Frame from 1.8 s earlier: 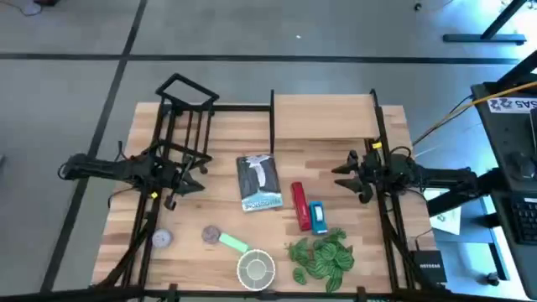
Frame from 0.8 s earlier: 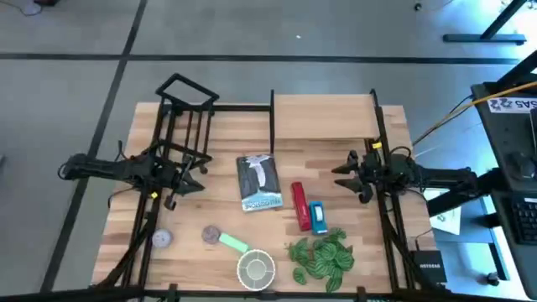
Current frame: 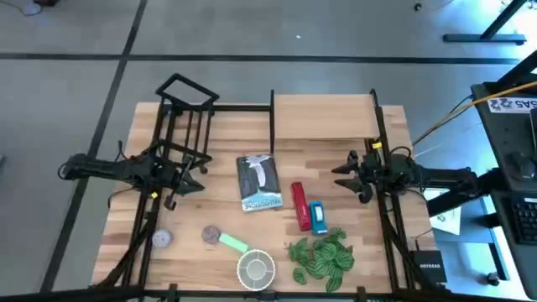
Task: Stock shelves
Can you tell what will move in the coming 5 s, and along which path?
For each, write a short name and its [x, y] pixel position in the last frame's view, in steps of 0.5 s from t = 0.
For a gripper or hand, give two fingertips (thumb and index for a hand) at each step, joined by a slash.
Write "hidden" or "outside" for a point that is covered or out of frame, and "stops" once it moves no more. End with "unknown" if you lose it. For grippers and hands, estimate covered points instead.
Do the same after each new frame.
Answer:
white plastic pot: [256, 270] [256, 270] [256, 270] [256, 270] [256, 270] [256, 270] [256, 270] [256, 270] [255, 267] [256, 266] [279, 242]
left gripper: [205, 188]/[205, 188] [201, 180]/[201, 180] [192, 164]/[192, 163] [225, 165]/[225, 163] [254, 190]/[255, 186] [255, 225]/[258, 216] [251, 253]/[254, 239] [252, 256]/[254, 243] [250, 255]/[252, 245] [251, 252]/[253, 244] [272, 227]/[275, 222]

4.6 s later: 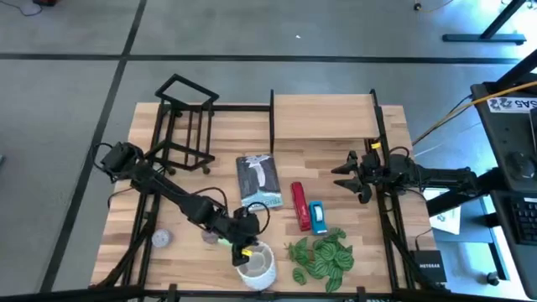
white plastic pot: [256, 266] [284, 237] [310, 157] [321, 107] [315, 113] [318, 117] [310, 114] stops
left gripper: [251, 252]/[253, 244] [278, 221]/[280, 216] [302, 141]/[303, 137] [313, 91]/[313, 86] [310, 97]/[310, 92] [311, 103]/[311, 98] [305, 100]/[305, 94] [306, 99]/[305, 93] [308, 101]/[305, 91] [294, 120]/[292, 109] [268, 167]/[267, 155]

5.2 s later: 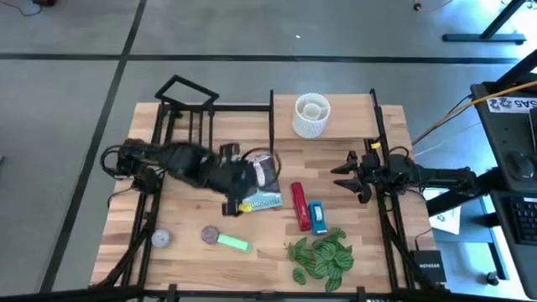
black metal rack: [185, 126] [185, 126] [185, 126] [185, 126] [185, 126] [186, 126] [192, 124] [198, 118] [201, 118] [197, 117] [202, 125]
left gripper: [254, 193]/[254, 181] [234, 215]/[228, 205] [228, 218]/[218, 211] [223, 202]/[211, 197] [224, 174]/[209, 170] [220, 162]/[205, 160] [217, 152]/[210, 152] [217, 147]/[211, 146] [208, 145]/[202, 143] [191, 142]/[185, 139] [194, 155]/[189, 150]

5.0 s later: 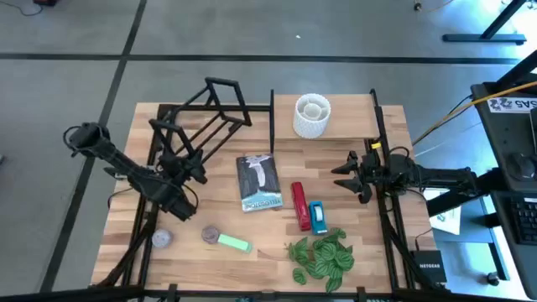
black metal rack: [202, 125] [207, 134] [206, 130] [205, 130] [206, 133] [207, 136] [207, 136] [206, 134] [205, 134] [208, 141] [210, 143]
left gripper: [194, 154]/[189, 150] [195, 163]/[190, 159] [192, 161]/[187, 157] [191, 160]/[186, 156] [192, 164]/[187, 160] [192, 169]/[187, 164] [191, 169]/[185, 165] [188, 169]/[183, 165] [189, 168]/[184, 164] [192, 175]/[181, 166] [198, 178]/[183, 165]

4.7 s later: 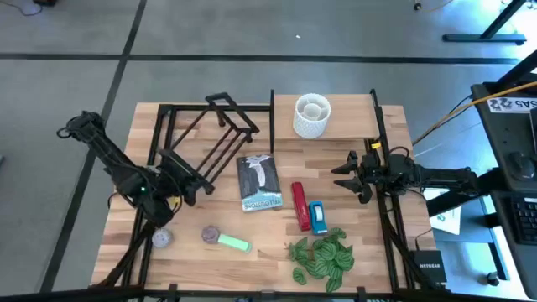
black metal rack: [210, 143] [210, 143] [210, 143] [210, 143] [210, 143] [210, 143] [211, 137] [213, 130] [214, 125] [215, 119] [214, 118]
left gripper: [195, 179]/[180, 166] [200, 178]/[185, 164] [204, 166]/[191, 152] [207, 120]/[200, 109] [221, 115]/[216, 103] [226, 113]/[223, 101] [233, 108]/[231, 102] [241, 105]/[240, 100] [245, 104]/[244, 99] [248, 104]/[247, 99] [248, 117]/[246, 108]
human hand: outside outside outside outside outside outside outside [181, 294]/[175, 279] [184, 291]/[179, 271] [188, 287]/[184, 263] outside

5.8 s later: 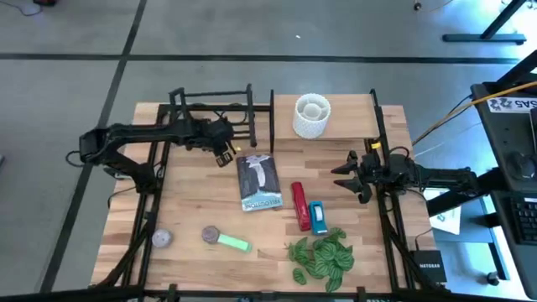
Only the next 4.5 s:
left gripper: [249, 137]/[245, 123] [241, 146]/[238, 131] [234, 159]/[230, 144] [227, 193]/[216, 180] [223, 199]/[210, 188] stops
right gripper: [331, 171]/[333, 181] [331, 171]/[333, 181] [331, 171]/[333, 181] [331, 171]/[333, 181] [330, 167]/[333, 175] [321, 174]/[326, 183] [305, 167]/[309, 178] [308, 133]/[307, 147] [307, 120]/[308, 134] [305, 110]/[309, 123]

